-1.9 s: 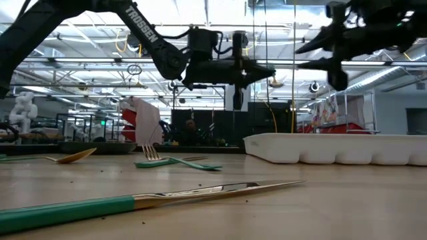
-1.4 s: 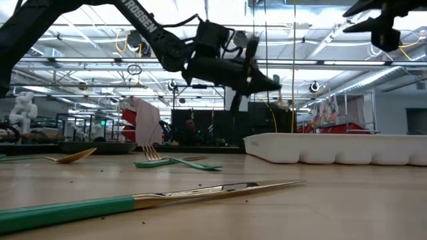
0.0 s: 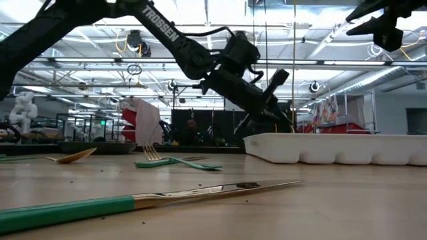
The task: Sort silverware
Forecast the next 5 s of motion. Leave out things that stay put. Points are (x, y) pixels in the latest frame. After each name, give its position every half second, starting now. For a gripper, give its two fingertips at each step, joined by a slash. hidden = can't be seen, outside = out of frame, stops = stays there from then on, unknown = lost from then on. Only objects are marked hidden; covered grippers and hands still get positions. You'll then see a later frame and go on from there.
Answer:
robot's left gripper: (291, 125)/(291, 124) (296, 132)/(296, 132) (297, 131)/(298, 131) (292, 140)/(296, 136) (289, 100)/(293, 92) (196, 47)/(198, 43) (111, 93)/(113, 92) (48, 130)/(51, 132) (7, 136)/(16, 138) (46, 142)/(47, 144) (45, 144)/(43, 145)

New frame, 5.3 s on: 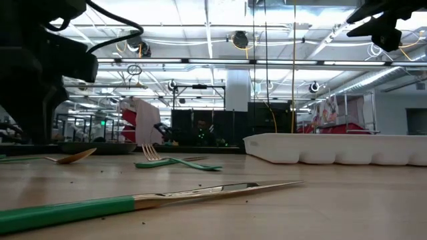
green-handled gold spoon: (41, 157) (41, 157) (43, 157) (47, 156) (72, 144) (108, 129) (152, 99) (202, 66) (235, 74) (268, 81) (281, 100)
green-handled metal utensil: (2, 157) (2, 157) (2, 157) (2, 157) (4, 155) (10, 156) (14, 160) stops
robot's left gripper: (45, 143)/(40, 143) (40, 153)/(36, 153) (48, 162)/(43, 163) (46, 166)/(46, 166) (79, 141)/(79, 141) (125, 127)/(125, 127) (166, 99)/(166, 99) (212, 52)/(212, 52) (251, 56)/(251, 56) (270, 87)/(270, 87) (282, 110)/(282, 110)
robot's right gripper: (346, 24)/(346, 36) (346, 24)/(346, 36) (346, 24)/(346, 36) (345, 23)/(346, 35) (345, 23)/(345, 35) (345, 23)/(345, 35) (343, 20)/(344, 32) (340, 14)/(340, 27) stops

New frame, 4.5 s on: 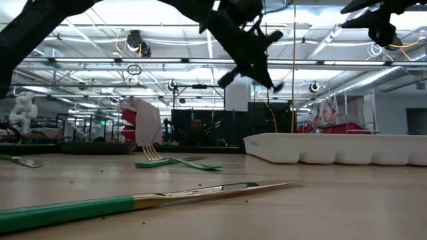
green-handled gold spoon: (268, 81) (281, 100) (288, 119) (291, 128) (293, 131) (294, 132) (294, 132) (294, 134) (294, 135) hidden hidden
robot's left gripper: (270, 87)/(270, 87) (282, 110)/(282, 110) (294, 118)/(294, 118) (295, 127)/(294, 127) (297, 129)/(296, 129) (298, 132)/(298, 132) (300, 131)/(299, 131) (303, 129)/(298, 132) (297, 117)/(290, 123) (211, 36)/(212, 37) (137, 52)/(135, 50)
robot's right gripper: (339, 15)/(339, 27) (339, 15)/(339, 27) (339, 15)/(339, 27) (340, 16)/(340, 28) (341, 17)/(340, 28) (342, 21)/(342, 32) (342, 21)/(342, 31) (344, 20)/(343, 31) (345, 23)/(344, 34) (344, 25)/(344, 36) (342, 26)/(343, 37)

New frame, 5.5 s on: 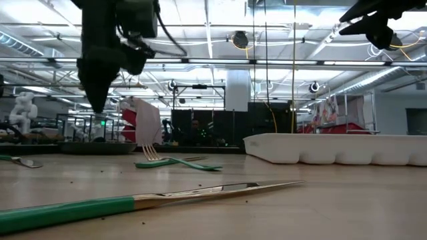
green-handled gold knife: (137, 201) (137, 201) (137, 201) (137, 201) (137, 201) (137, 201) (138, 201) (138, 200) (149, 196) (158, 168) (191, 121)
robot's left gripper: (95, 112)/(97, 112) (88, 121)/(93, 119) (172, 64)/(176, 55) (159, 2)/outside outside (156, 1)/outside (153, 7)/outside (150, 11)/(151, 2) stops
robot's right gripper: (337, 23)/(338, 34) (337, 24)/(338, 35) (308, 42)/(302, 57) (265, 77)/(251, 88) (220, 106)/(193, 111) (111, 136)/(93, 135) (97, 198)/(78, 188) outside (115, 214)/(115, 214) (144, 166)/(144, 166) (160, 107)/(160, 107)

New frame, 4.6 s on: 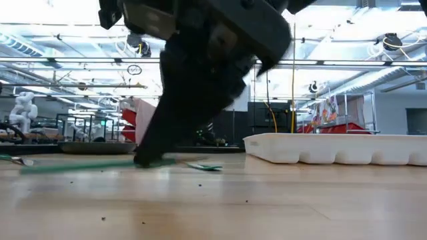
green-handled gold knife: (159, 162) (199, 111) (228, 119) (240, 119) (259, 101) (301, 92) (340, 103) (355, 113) (353, 123) (357, 134) hidden
robot's left gripper: (149, 13)/(150, 4) (149, 13)/(150, 4) (149, 13)/(150, 4) (149, 14)/(149, 6) (144, 20)/(145, 13) (144, 21)/(144, 14) (145, 23)/(146, 16) (146, 24)/(146, 18) (146, 24)/(146, 18) (146, 25)/(147, 19) (146, 28)/(148, 23)
robot's right gripper: (144, 152)/(144, 152) (172, 110)/(172, 110) (210, 122)/(210, 122) (221, 126)/(221, 126) (239, 113)/(239, 113) (284, 98)/(284, 98) (324, 110)/(324, 110) (343, 114)/(343, 114) (342, 126)/(342, 126) (346, 134)/(346, 134) (352, 152)/(352, 152)

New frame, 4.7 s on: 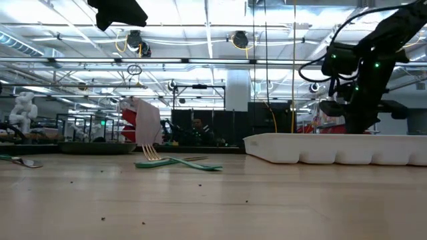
robot's left gripper: (146, 26)/(147, 20) (147, 29)/(148, 24) (147, 30)/(149, 25) (147, 31)/(149, 26) (147, 31)/(149, 25) (147, 31)/(149, 26) (146, 32)/(149, 27) (145, 33)/(149, 28) (145, 33)/(148, 28) (142, 37)/(145, 33) (142, 37)/(145, 33)
robot's right gripper: (349, 139)/(349, 139) (356, 156)/(358, 156) (348, 149)/(360, 150) (316, 77)/(323, 80) (359, 45)/(351, 58) outside outside outside outside outside outside

